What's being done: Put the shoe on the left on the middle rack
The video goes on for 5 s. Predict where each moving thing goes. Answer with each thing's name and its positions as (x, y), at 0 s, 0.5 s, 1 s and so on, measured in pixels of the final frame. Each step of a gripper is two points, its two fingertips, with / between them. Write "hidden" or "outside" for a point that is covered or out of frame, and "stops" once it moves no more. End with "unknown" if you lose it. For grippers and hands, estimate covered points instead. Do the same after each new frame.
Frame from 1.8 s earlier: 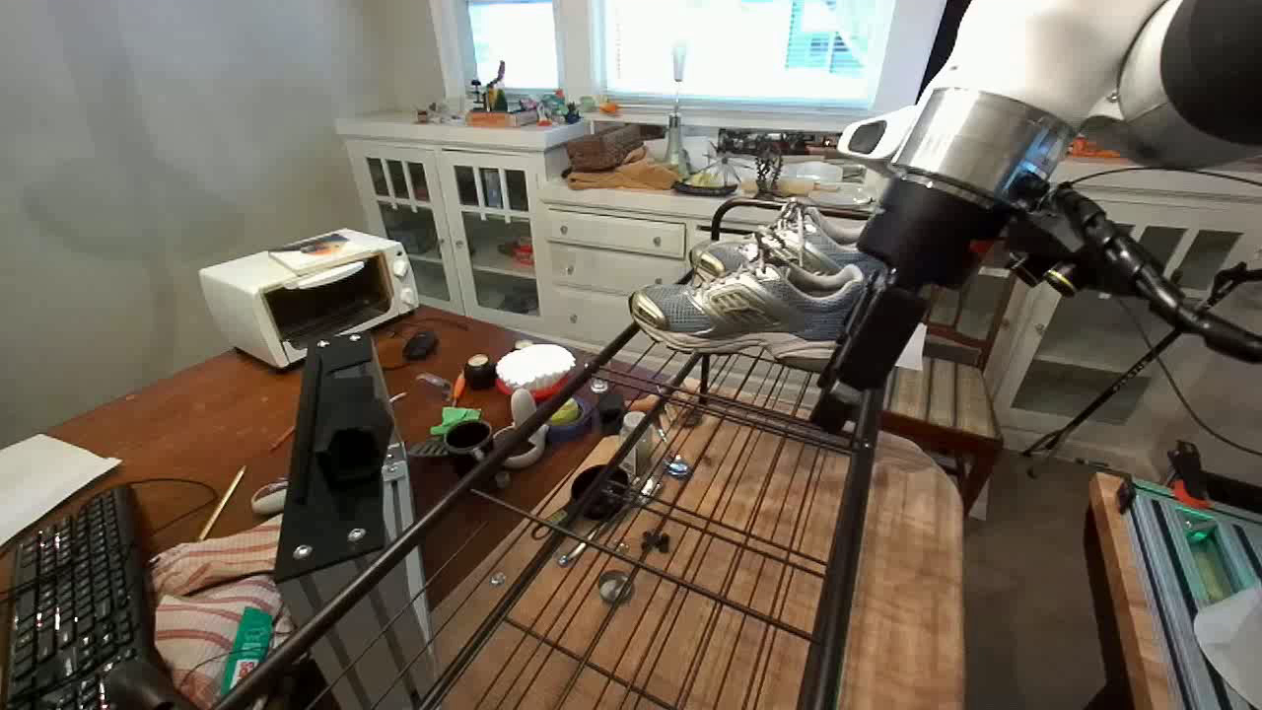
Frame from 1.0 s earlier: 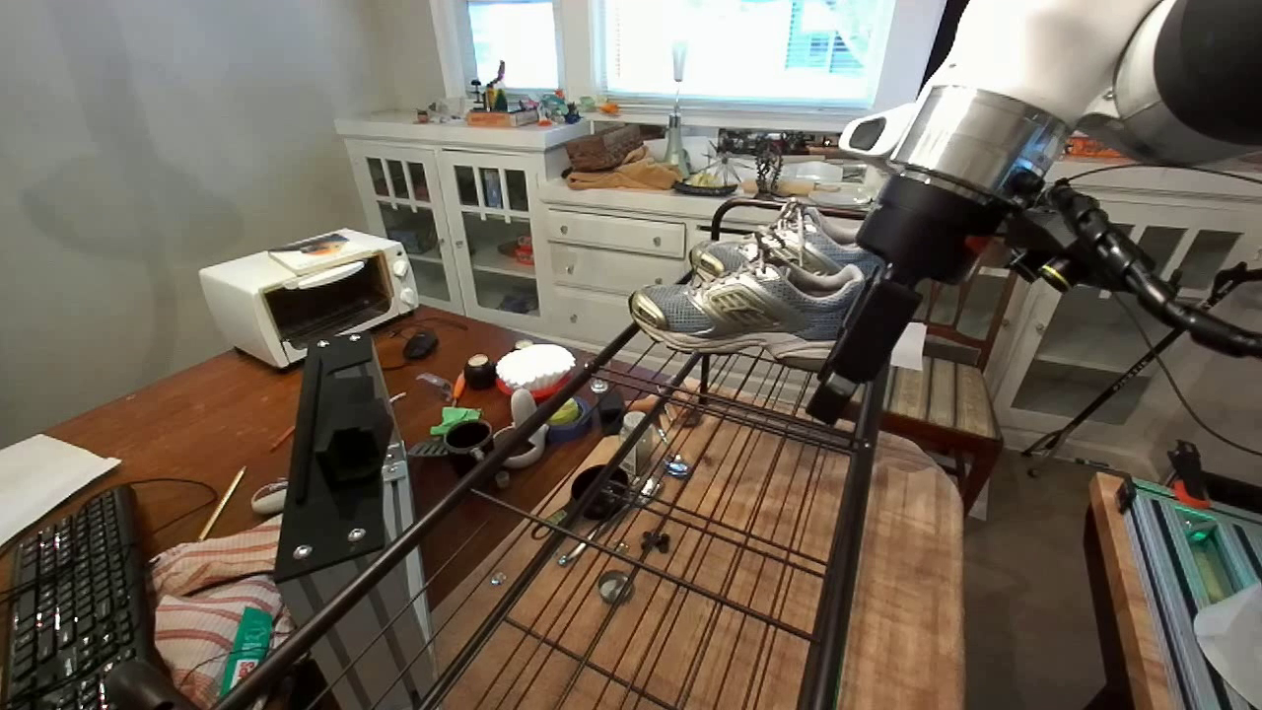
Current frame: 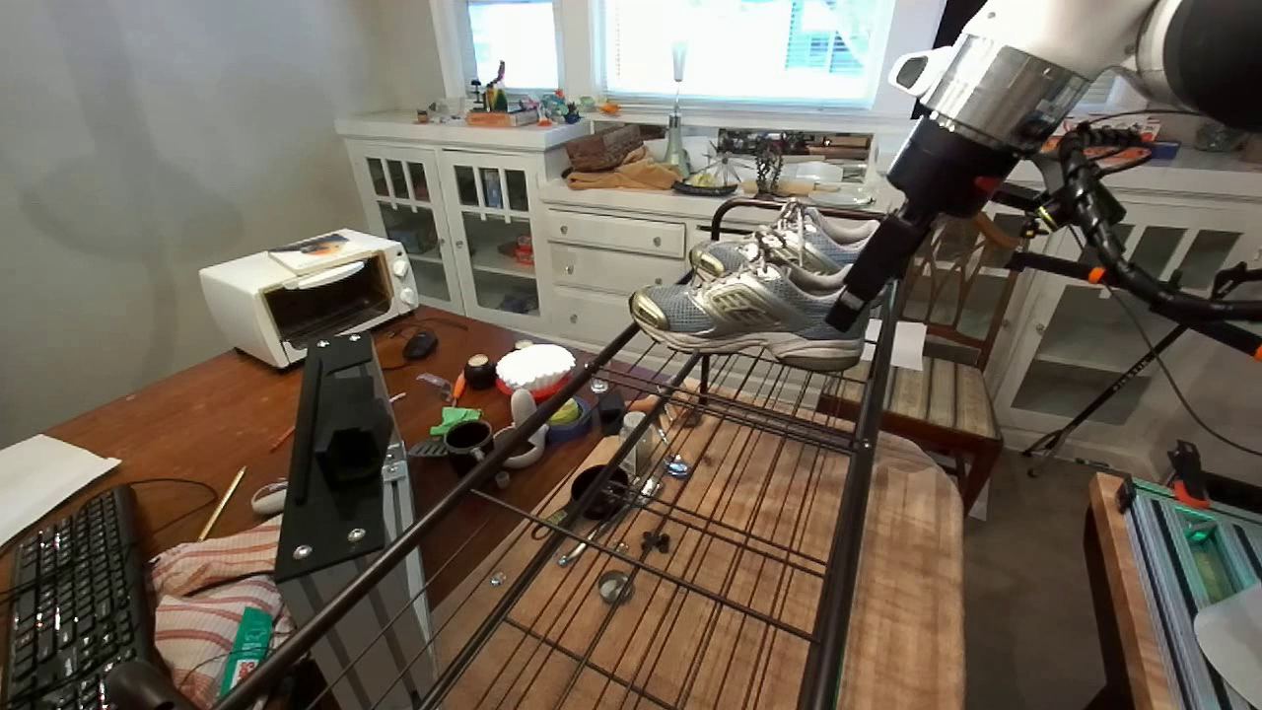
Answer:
gripper: (859, 297)/(837, 326) (890, 282)/(862, 307) (901, 263)/(876, 292) (866, 233)/(851, 260) (850, 265)/(843, 295) (848, 284)/(842, 315) (840, 274)/(832, 304) (840, 265)/(827, 288) (844, 265)/(826, 281) (852, 268)/(827, 278) (862, 281)/(832, 288)

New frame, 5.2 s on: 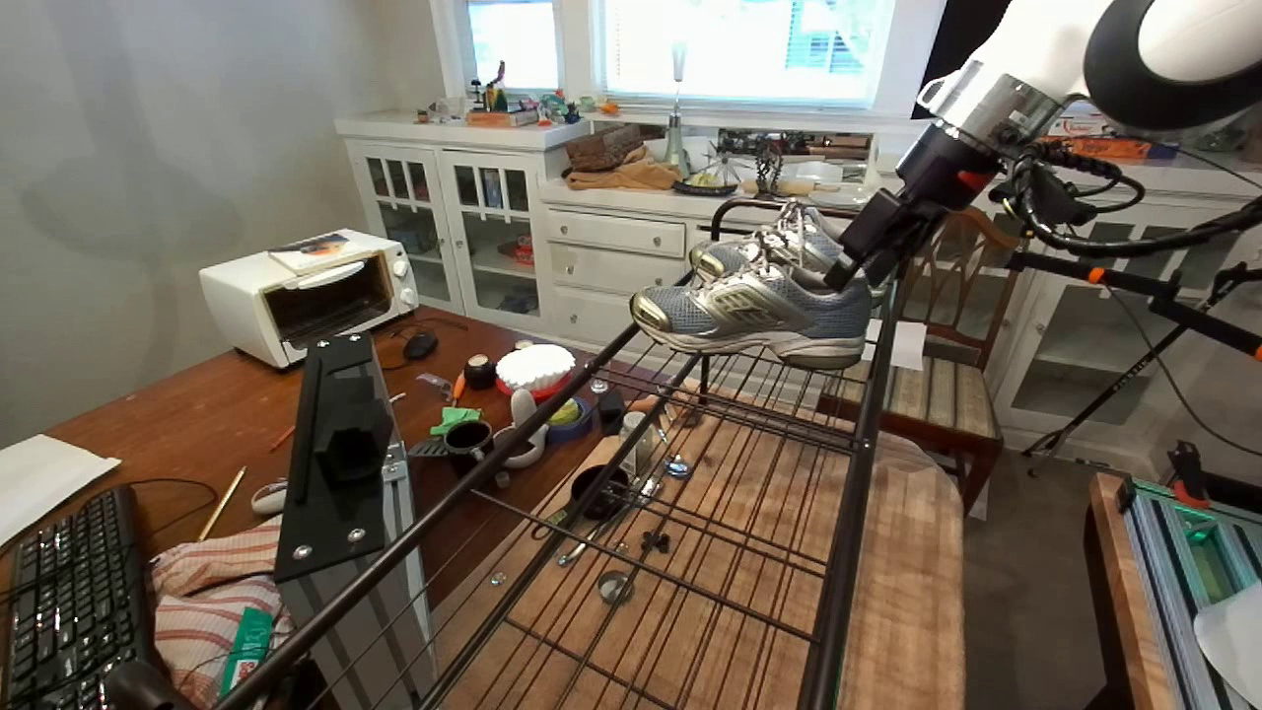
grey and blue running shoe: (761, 316) (761, 316) (761, 316) (761, 316) (761, 316) (761, 316) (761, 316) (761, 311) (761, 298) (767, 286) (773, 284)
gripper: (867, 283)/(833, 288) (870, 287)/(828, 283) (869, 298)/(821, 289) (887, 314)/(834, 305) (891, 303)/(833, 290) (894, 295)/(833, 277) (896, 302)/(833, 284) (876, 314)/(836, 304) (860, 317)/(847, 313) (863, 317)/(854, 315) (878, 316)/(869, 315)

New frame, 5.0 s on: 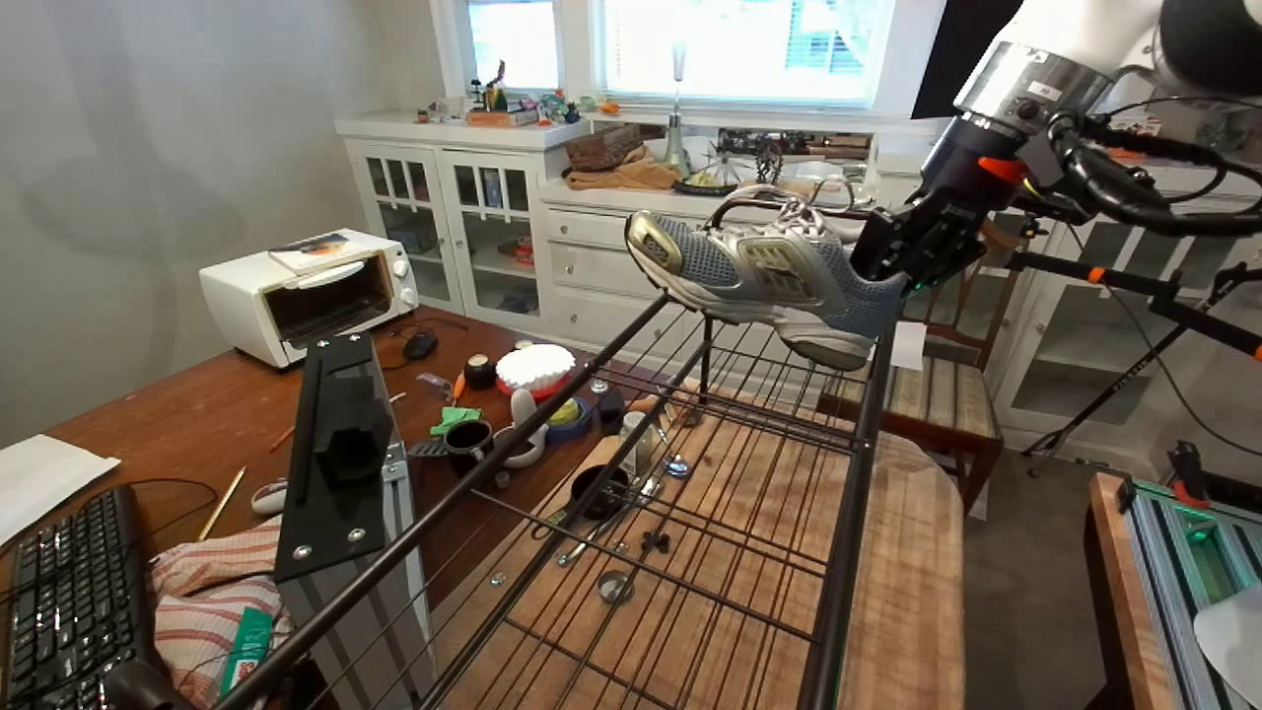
grey and blue running shoe: (773, 284) (794, 295) (818, 310) (867, 358) (907, 413) (942, 463) (957, 500) (968, 528) (954, 565) (941, 575) (934, 582)
gripper: (878, 316)/(869, 315) (898, 312)/(892, 312) (918, 318)/(914, 320) (941, 337)/(940, 341) (957, 351)/(959, 357) (967, 363)/(970, 371) (962, 379)/(966, 388) (963, 407)/(967, 416) (963, 433)/(967, 442) (952, 447)/(956, 455) (953, 456)/(956, 465)

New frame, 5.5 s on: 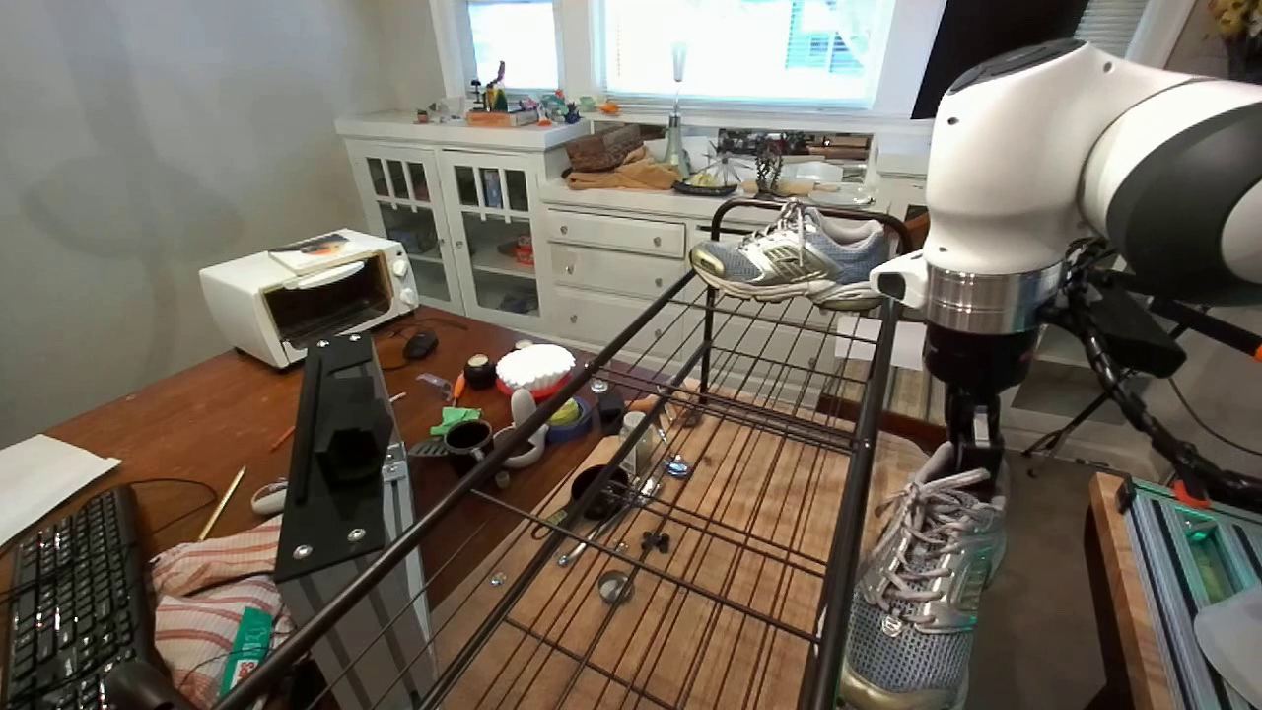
grey and blue running shoe: (927, 588) (898, 576) (880, 550) (867, 521) (860, 494) (855, 469) (844, 456) (831, 446) (820, 434) stops
gripper: (959, 472)/(961, 481) (964, 476)/(963, 485) (968, 472)/(964, 479) (967, 464)/(961, 471) (967, 452)/(959, 457) (969, 443)/(959, 447) (955, 442)/(945, 445) (937, 445)/(927, 447) (920, 437)/(910, 438) stops

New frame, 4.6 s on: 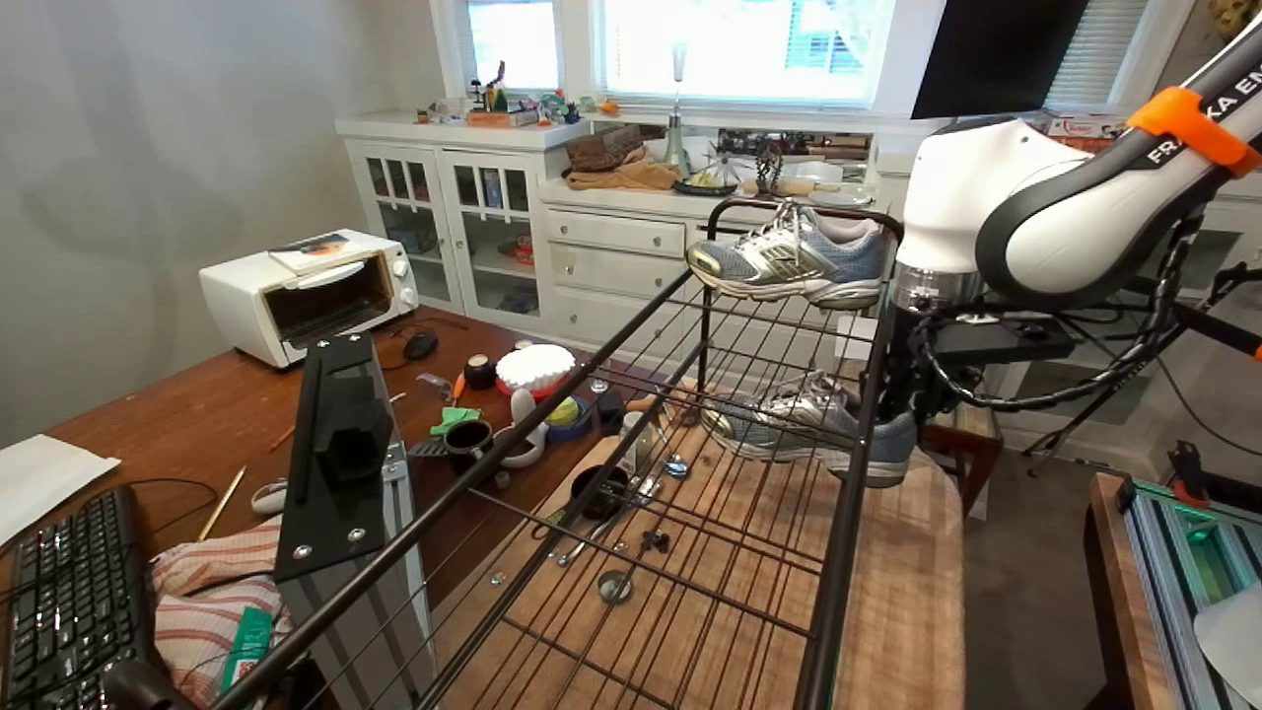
grey and blue running shoe: (814, 430) (814, 430) (812, 434) (806, 430) (803, 428) (796, 413) (790, 400) (783, 410) (782, 421) stops
gripper: (912, 438)/(902, 439) (912, 438)/(902, 439) (928, 433)/(881, 436) (902, 427)/(877, 429) (907, 418)/(858, 424) (880, 417)/(862, 420) (863, 419)/(856, 421) (855, 415)/(848, 418) (863, 401)/(829, 416) (873, 394)/(829, 416) (864, 398)/(840, 411)

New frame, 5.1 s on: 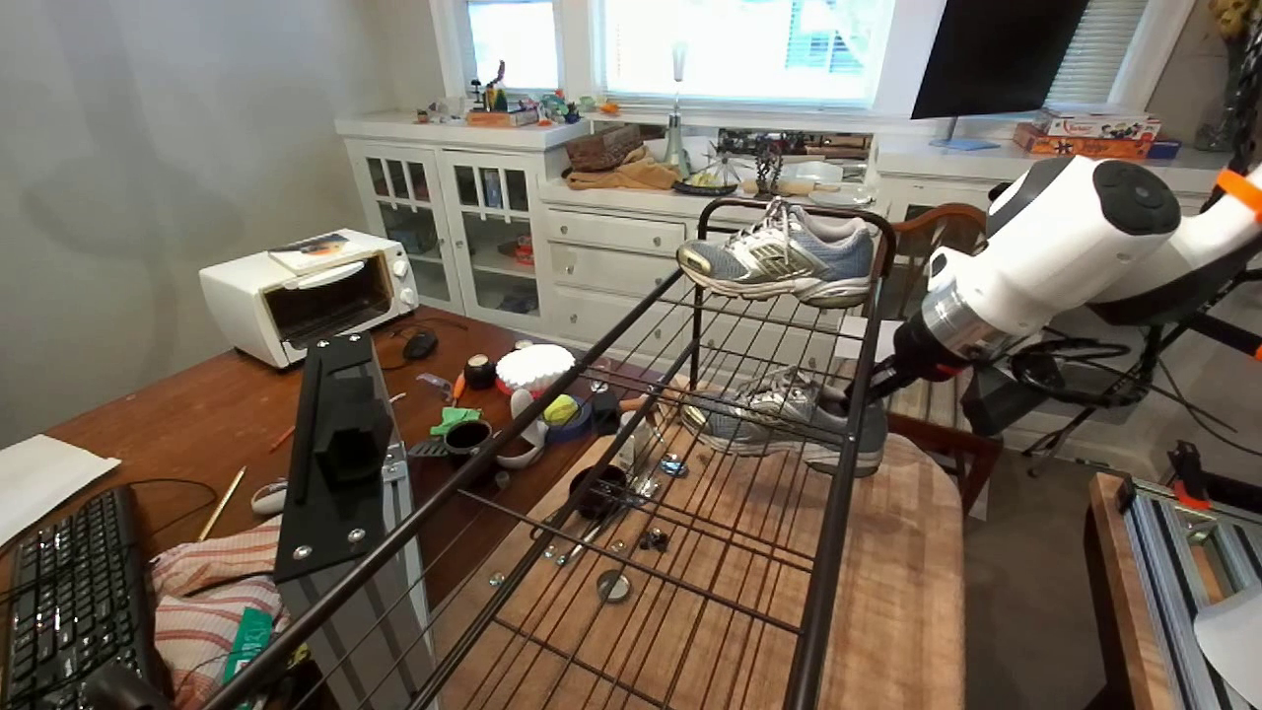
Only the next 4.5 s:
gripper: (863, 399)/(843, 409) (860, 398)/(855, 401) (864, 387)/(847, 397) (869, 378)/(841, 396) (860, 375)/(837, 390) (857, 369)/(829, 390) (849, 369)/(821, 393) (847, 369)/(819, 394) (843, 371)/(815, 397) (841, 378)/(814, 405)

